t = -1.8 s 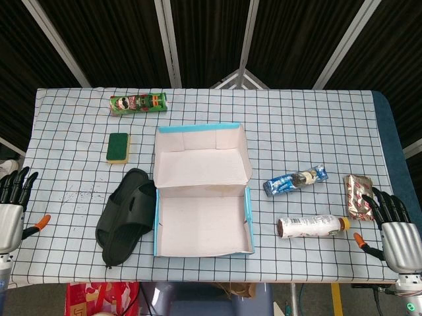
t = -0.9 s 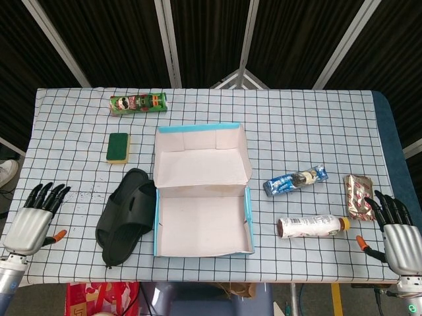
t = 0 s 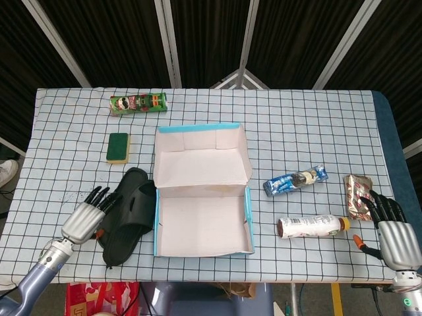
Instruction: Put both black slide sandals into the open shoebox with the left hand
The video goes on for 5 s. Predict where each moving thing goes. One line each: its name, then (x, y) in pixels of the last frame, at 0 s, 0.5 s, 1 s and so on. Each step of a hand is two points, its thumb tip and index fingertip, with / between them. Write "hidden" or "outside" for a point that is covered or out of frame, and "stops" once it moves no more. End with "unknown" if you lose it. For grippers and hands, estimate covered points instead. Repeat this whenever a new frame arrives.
black slide sandal: (121, 207) (122, 208) (111, 206) (118, 186) (134, 177) (178, 204) (195, 205) (197, 204) (201, 201) (204, 198) (206, 199)
left robot hand: (103, 231)/(121, 196) (107, 236)/(121, 205) (98, 231)/(113, 205) (102, 214)/(119, 194) (114, 202)/(138, 188) (151, 206)/(199, 203) (164, 204)/(211, 205) (169, 202)/(215, 202) (172, 199)/(218, 198) (174, 197)/(220, 196) (176, 199)/(221, 198)

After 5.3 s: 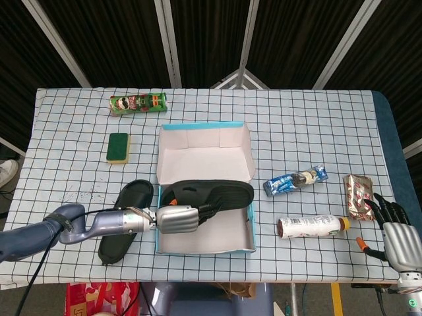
black slide sandal: (206, 200) (202, 202) (202, 204) (201, 206) (199, 207) (194, 208) (194, 206) (194, 199) (196, 195) stops
blue and white shoebox: (206, 188) (203, 189) (203, 189) (202, 189) (200, 188) (195, 186) (195, 186) (194, 184) stops
left robot hand: (175, 201)/(220, 199) (173, 205)/(216, 202) (174, 209)/(217, 203) (175, 211)/(216, 207) (175, 212)/(214, 205) (172, 211)/(209, 202) (172, 209)/(209, 199) (172, 204)/(206, 192) (173, 202)/(208, 189) stops

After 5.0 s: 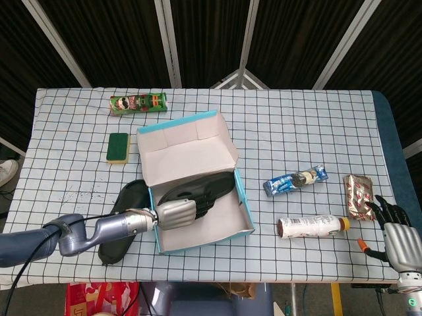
black slide sandal: (196, 193) (191, 194) (191, 196) (196, 197) (199, 200) (201, 205) (199, 197) stops
left robot hand: (173, 201)/(211, 190) (167, 193)/(208, 179) (170, 199)/(212, 185) (176, 203)/(215, 195) (178, 208)/(215, 203) (179, 213)/(215, 207) (175, 210)/(218, 203) (174, 209)/(218, 203) (171, 217)/(211, 195) (123, 229)/(140, 194) (111, 228)/(126, 192)

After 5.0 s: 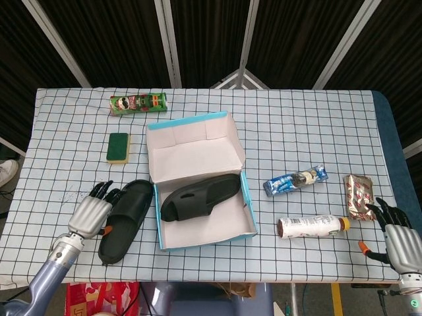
black slide sandal: (126, 221) (126, 221) (126, 221) (125, 222) (120, 220) (114, 214) (101, 186) (164, 179) (190, 191) (206, 196) (212, 205)
left robot hand: (111, 228)/(126, 192) (121, 220)/(138, 185) (115, 218)/(134, 182) (122, 221)/(139, 186) (119, 218)/(137, 184) (113, 212)/(131, 177) (102, 196)/(123, 158) (165, 204)/(200, 161) (188, 199)/(232, 171) (198, 205)/(249, 178) (204, 214)/(256, 190)

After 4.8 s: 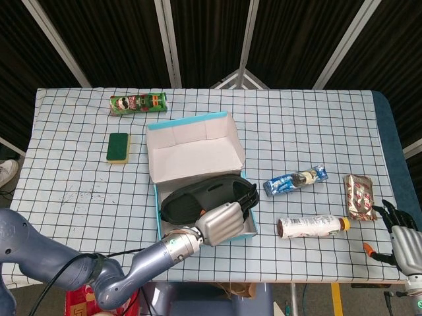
black slide sandal: (210, 201) (212, 210) (207, 216) (201, 218) (196, 220) stops
left robot hand: (202, 211)/(255, 185) (205, 218)/(257, 196) (206, 223)/(251, 202) (205, 224)/(245, 206) (203, 224)/(241, 208) (202, 223)/(239, 206) (198, 222)/(236, 206) (192, 223)/(235, 204) (177, 218)/(220, 195) (127, 216)/(144, 182) (76, 232)/(75, 188)

